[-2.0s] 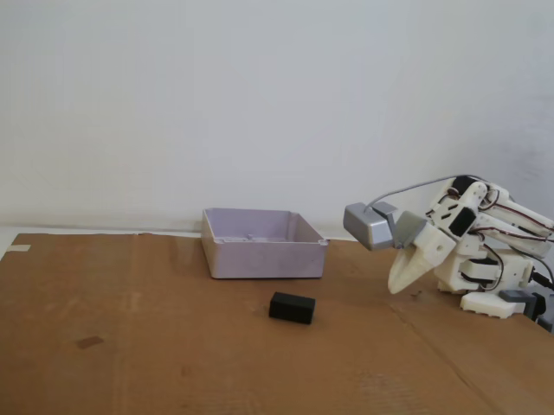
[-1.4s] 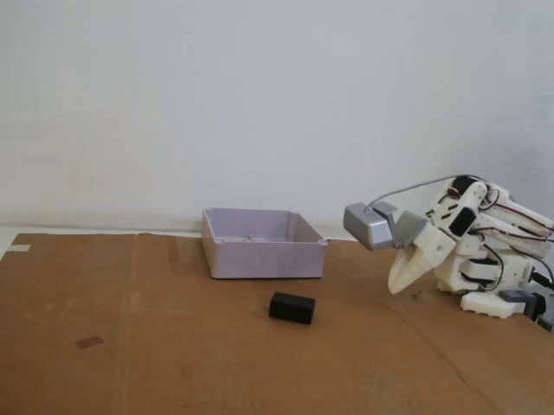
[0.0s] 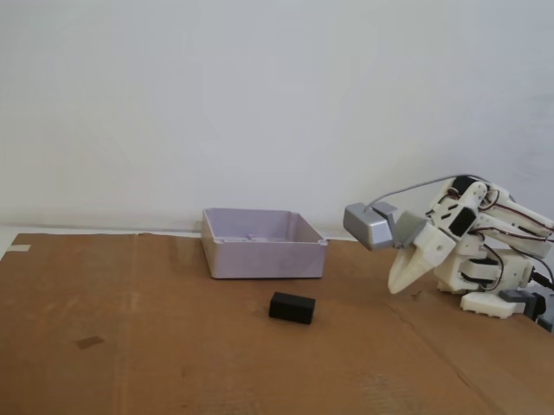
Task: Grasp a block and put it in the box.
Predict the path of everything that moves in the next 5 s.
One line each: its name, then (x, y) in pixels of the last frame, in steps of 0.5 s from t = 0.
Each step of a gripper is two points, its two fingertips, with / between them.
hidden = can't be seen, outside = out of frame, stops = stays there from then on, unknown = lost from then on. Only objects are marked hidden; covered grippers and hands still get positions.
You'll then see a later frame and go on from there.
gripper: (390, 291)/(390, 291) (390, 291)/(390, 291) (390, 291)/(390, 291) (389, 290)/(389, 290) (392, 285)/(392, 285) (393, 272)/(393, 272) (372, 252)/(372, 252) (355, 243)/(355, 243) (343, 243)/(343, 243) (338, 251)/(338, 251) (317, 252)/(317, 252)

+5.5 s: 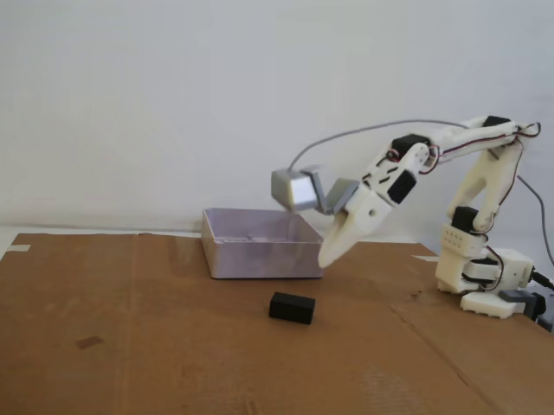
gripper: (316, 261)/(316, 261) (317, 279)/(317, 279) (307, 282)/(307, 282) (301, 277)/(301, 277) (299, 279)/(291, 272) (293, 274)/(264, 246) (288, 280)/(258, 252) (293, 293)/(261, 265) (296, 292)/(253, 255) (296, 292)/(252, 254) (296, 307)/(251, 272)

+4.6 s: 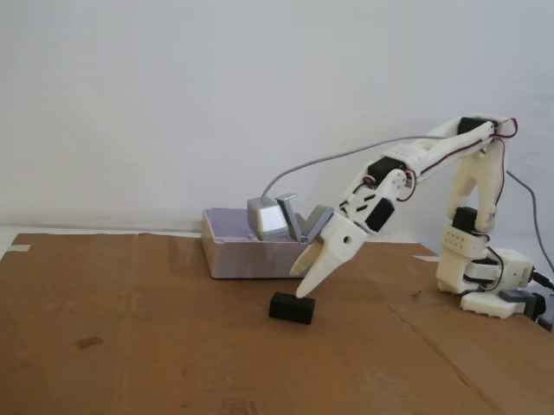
black block: (292, 308) (292, 308) (292, 308) (293, 309) (294, 310) (294, 311) (294, 311) (293, 305) (284, 265) (275, 219) (275, 194)
gripper: (296, 292)/(252, 254) (295, 310)/(250, 275) (296, 318)/(251, 284) (292, 319)/(247, 283) (287, 319)/(259, 295) (287, 319)/(271, 306) (287, 319)/(272, 307) (285, 315)/(271, 302) (275, 272)/(263, 257) (265, 217)/(256, 200) (261, 187)/(255, 170)

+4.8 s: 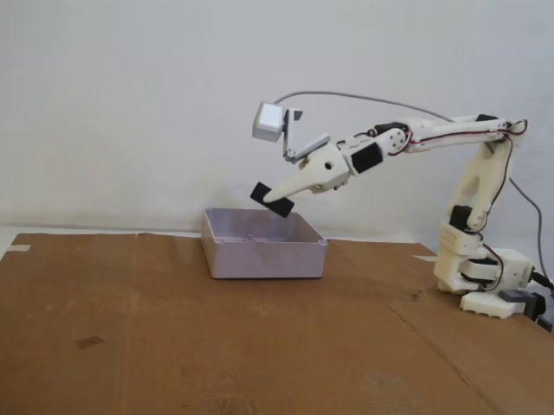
black block: (272, 200) (280, 185) (287, 191) (293, 203) (299, 215) (285, 202) (278, 208) (271, 211) (272, 224) (271, 233) (271, 231)
gripper: (263, 198)/(255, 181) (267, 174)/(262, 157) (293, 182)/(289, 166) (296, 187)/(292, 171) (288, 213)/(281, 199) (272, 197)/(266, 183) (268, 207)/(262, 193) (261, 208)/(254, 195) (260, 223)/(253, 210) (263, 234)/(254, 223) (260, 234)/(251, 222)

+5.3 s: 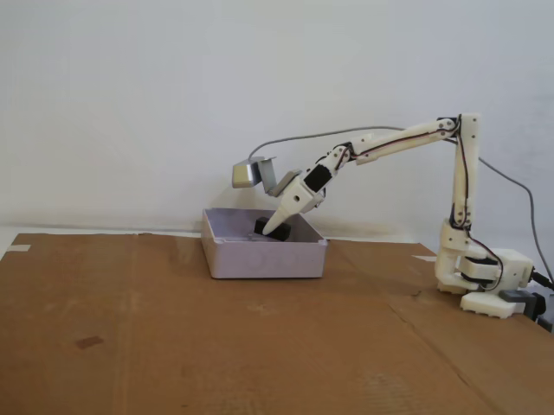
black block: (272, 228) (266, 237) (263, 242) stops
gripper: (263, 230)/(255, 219) (258, 238)/(249, 227) (256, 236)/(244, 220) (253, 232)/(242, 216) (246, 192)/(240, 179) (249, 183)/(249, 183) (251, 172)/(251, 172) (273, 159)/(273, 159) (294, 171)/(294, 171) (313, 182)/(313, 182) (328, 198)/(328, 198)

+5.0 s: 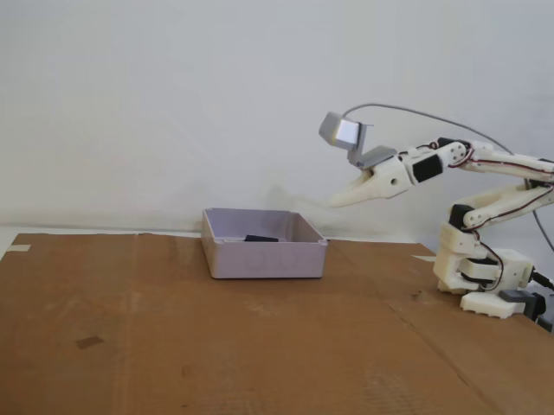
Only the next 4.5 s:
gripper: (328, 198)/(328, 198) (337, 218)/(337, 218) (340, 227)/(340, 227) (342, 236)/(342, 236) (344, 233)/(344, 233) (357, 261)/(357, 261) (374, 282)/(374, 282) (389, 293)/(389, 293) stops

